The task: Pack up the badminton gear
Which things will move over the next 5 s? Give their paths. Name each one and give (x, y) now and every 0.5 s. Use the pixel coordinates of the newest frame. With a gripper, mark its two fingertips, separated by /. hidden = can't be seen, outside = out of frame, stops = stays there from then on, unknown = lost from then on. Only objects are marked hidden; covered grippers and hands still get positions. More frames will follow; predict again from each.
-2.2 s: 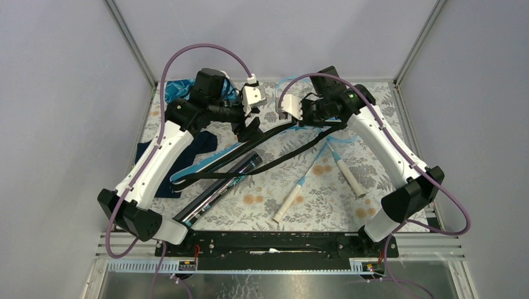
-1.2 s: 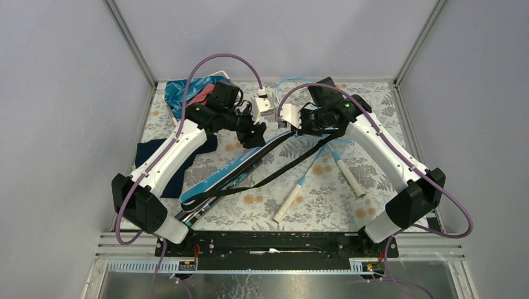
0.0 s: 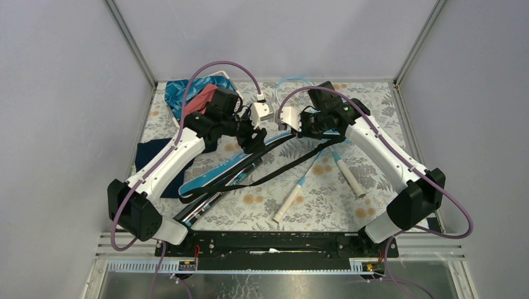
blue and black racket bag: (256, 159) (258, 157) (262, 157) (265, 158) (271, 159) (278, 157) (274, 155) (264, 154) (253, 154) (260, 149) (264, 151)
robot's left gripper: (262, 134)/(267, 148) (263, 136)/(267, 148) (263, 132)/(268, 149) (263, 134)/(267, 151) (261, 149)/(262, 157) (260, 148)/(260, 148) (255, 142)/(255, 142) (256, 143)/(256, 143) (256, 143)/(256, 143) (250, 140)/(250, 140) (249, 145)/(249, 145)
robot's right gripper: (301, 135)/(301, 134) (302, 136)/(302, 136) (303, 141)/(303, 140) (303, 142)/(303, 141) (301, 147)/(301, 146) (301, 153)/(302, 137) (292, 140)/(298, 122) (279, 138)/(287, 124) (282, 133)/(290, 122) (294, 127)/(296, 123) (293, 138)/(293, 138)

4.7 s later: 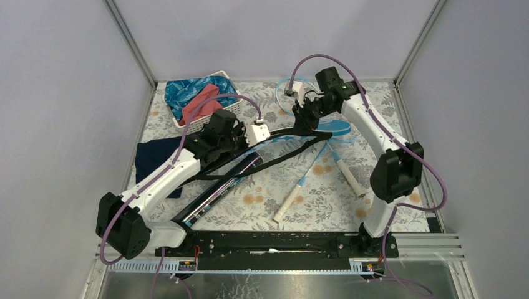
blue and black racket bag: (264, 149) (264, 152) (262, 150) (244, 145) (225, 134) (216, 132) (215, 134) (215, 135) (215, 135) (217, 130) (215, 127)
robot's left gripper: (248, 142)/(248, 142) (255, 143)/(256, 148) (272, 138)/(272, 139) (256, 125)/(256, 125) (227, 100)/(227, 100) (216, 102)/(216, 102) (221, 108)/(221, 108) (223, 109)/(223, 109) (223, 109)/(223, 109) (217, 102)/(217, 102) (214, 99)/(214, 99)
robot's right gripper: (293, 132)/(294, 131) (292, 137)/(292, 137) (290, 138)/(290, 138) (288, 126)/(294, 113) (297, 111)/(314, 98) (310, 127)/(327, 116) (308, 124)/(316, 117) (307, 125)/(312, 120) (308, 125)/(310, 123) (312, 128)/(312, 128) (318, 116)/(318, 116)

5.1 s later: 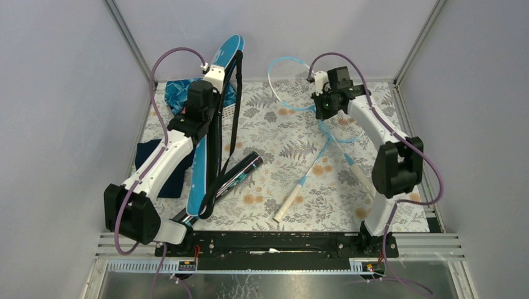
blue and black racket bag: (215, 127) (221, 132) (226, 131) (233, 129) (237, 130) (237, 131) (237, 133) (238, 133) (239, 134) (240, 136) (240, 140)
light blue badminton racket: (320, 125) (310, 142) (307, 146) (303, 148) (312, 141) (314, 139) (318, 137) (323, 137) (327, 140) (323, 146) (316, 148)
robot's left gripper: (213, 98)/(213, 98) (230, 108)/(230, 108) (234, 108)/(234, 108) (239, 104)/(239, 104) (245, 107)/(245, 107) (245, 109)/(245, 109) (245, 111)/(245, 111) (247, 111)/(247, 111) (249, 112)/(249, 112) (251, 115)/(251, 115) (252, 119)/(252, 119)
robot's right gripper: (317, 117)/(317, 117) (305, 137)/(305, 137) (302, 142)/(302, 142) (297, 142)/(297, 142) (305, 137)/(305, 137) (308, 135)/(308, 135) (311, 135)/(311, 135) (317, 134)/(317, 134) (316, 134)/(316, 134) (310, 138)/(310, 138) (304, 138)/(304, 138)

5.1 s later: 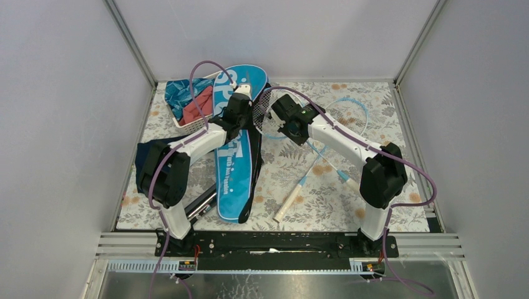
blue and black racket bag: (241, 140) (256, 140) (259, 140) (267, 143) (276, 148) (283, 151) (281, 152) (279, 152) (277, 149) (279, 147) (284, 146)
light blue badminton racket: (315, 148) (305, 154) (303, 154) (301, 155) (299, 156) (297, 157) (296, 156) (295, 156) (294, 150) stops
robot's left gripper: (253, 120)/(253, 120) (264, 118)/(264, 118) (270, 121)/(270, 121) (279, 124)/(279, 124) (288, 129)/(288, 129) (293, 127)/(293, 127) (291, 128)/(291, 128) (288, 130)/(288, 130) (287, 128)/(287, 128) (290, 124)/(290, 124) (294, 122)/(294, 122)
robot's right gripper: (303, 139)/(303, 139) (286, 142)/(286, 142) (289, 134)/(289, 134) (287, 127)/(287, 127) (289, 126)/(289, 126) (295, 126)/(308, 123) (305, 169)/(316, 162) (305, 186)/(313, 180) (306, 183)/(308, 182) (302, 174)/(306, 173) (298, 171)/(302, 170)

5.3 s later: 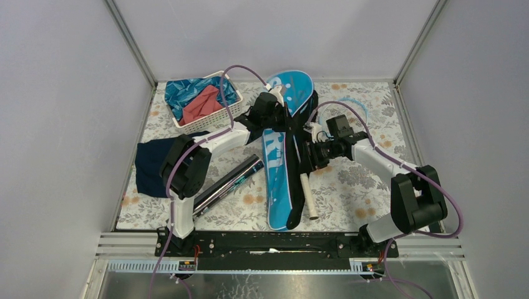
blue and black racket bag: (287, 146) (292, 152) (293, 151) (293, 151) (289, 147) (287, 145) (292, 149) (300, 151) (303, 146) stops
light blue badminton racket: (296, 148) (301, 156) (302, 156) (302, 156) (300, 150) (299, 146) (298, 148) (305, 149) (305, 144) (305, 141) (305, 140)
robot's left gripper: (297, 125)/(297, 125) (297, 126)/(297, 126) (298, 126)/(298, 126) (297, 125)/(297, 125) (290, 118)/(290, 118) (283, 114)/(283, 114) (281, 117)/(283, 117) (275, 110)/(289, 115) (282, 148)/(285, 170) (288, 184)/(284, 208) (290, 186)/(284, 211)
robot's right gripper: (298, 172)/(302, 170) (305, 157)/(315, 151) (313, 163)/(328, 158) (315, 172)/(317, 172) (326, 143)/(326, 143) (326, 133)/(326, 133) (319, 127)/(319, 127) (315, 116)/(315, 116) (310, 109)/(310, 109) (310, 104)/(310, 104) (311, 104)/(311, 104)

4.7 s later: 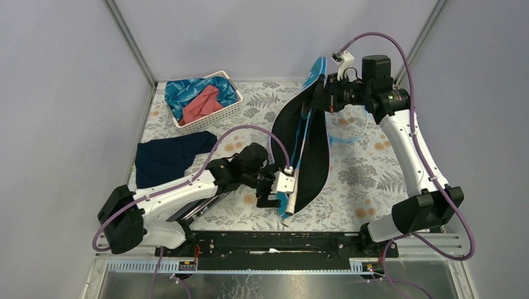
blue and black racket bag: (302, 143) (302, 144) (303, 144) (307, 140) (313, 136) (328, 127) (336, 126) (338, 124) (352, 134) (344, 147) (329, 158)
light blue badminton racket: (304, 140) (305, 140) (305, 140) (311, 136) (319, 131) (334, 118) (342, 118) (344, 113) (360, 120) (356, 137) (325, 150)
robot's left gripper: (288, 183)/(283, 207) (293, 191)/(286, 216) (294, 188)/(291, 214) (291, 181)/(292, 206) (284, 174)/(288, 198) (277, 163)/(285, 185) (276, 160)/(284, 182) (268, 152)/(278, 172) (263, 145)/(274, 165) (273, 135)/(283, 157) (283, 144)/(289, 168)
robot's right gripper: (311, 104)/(311, 104) (312, 104)/(312, 104) (312, 104)/(312, 104) (314, 108)/(314, 108) (316, 115)/(316, 115) (320, 117)/(320, 117) (320, 114)/(320, 114) (325, 112)/(325, 112) (326, 112)/(326, 112) (320, 108)/(320, 108) (317, 104)/(317, 104)

